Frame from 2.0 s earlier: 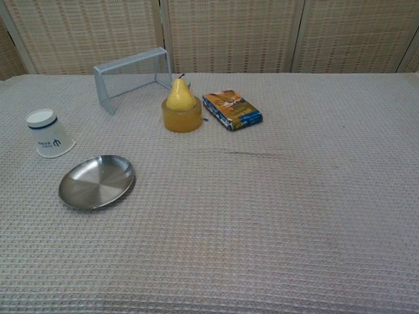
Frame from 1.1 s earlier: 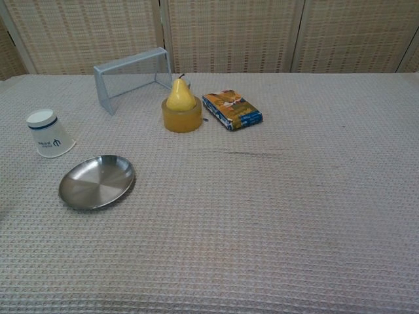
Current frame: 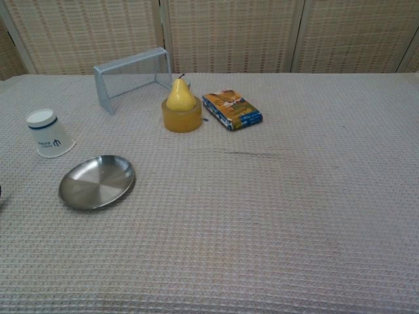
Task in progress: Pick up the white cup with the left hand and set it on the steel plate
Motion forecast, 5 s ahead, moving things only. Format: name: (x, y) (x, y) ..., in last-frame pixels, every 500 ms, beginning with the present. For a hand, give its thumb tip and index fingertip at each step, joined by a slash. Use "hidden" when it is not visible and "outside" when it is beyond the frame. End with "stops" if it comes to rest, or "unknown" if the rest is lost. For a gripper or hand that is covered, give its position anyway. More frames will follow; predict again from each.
white paper cup: (51, 134) (51, 134) (51, 134) (51, 134) (51, 134) (51, 134) (51, 134) (51, 134) (50, 134) (60, 138) (79, 155)
small white die: hidden hidden (86, 177) (100, 177) (104, 185) stops
left robot hand: outside outside (84, 183)/(91, 170) (98, 181)/(106, 166) (79, 162)/(98, 124) (50, 135)/(68, 83) (39, 136)/(59, 89) (38, 138)/(55, 104) (39, 136)/(54, 111) (47, 139)/(64, 114) (64, 156)/(86, 130)

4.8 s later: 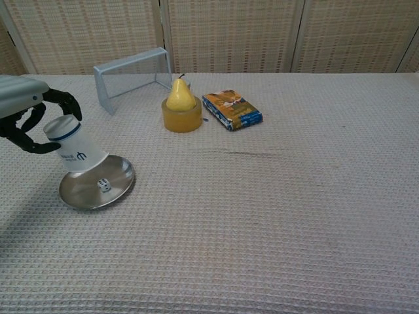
white paper cup: (75, 145) (86, 171) (82, 161) (88, 169) (86, 167) (87, 166) (87, 165) (79, 158) (77, 162) (75, 157) (72, 155)
round steel plate: (97, 182) (97, 182) (97, 182) (97, 182) (92, 180) (89, 180) (88, 179) stops
small white die: (104, 185) hidden (98, 179) hidden hidden hidden hidden hidden hidden hidden hidden
left robot hand: (59, 145)/(80, 119) (71, 173)/(94, 145) (68, 165)/(90, 138) (73, 172)/(96, 146) (72, 169)/(94, 143) (76, 173)/(100, 148) (76, 170)/(97, 147) (68, 161)/(86, 138) (65, 165)/(85, 142) (64, 160)/(83, 137) (61, 159)/(81, 134)

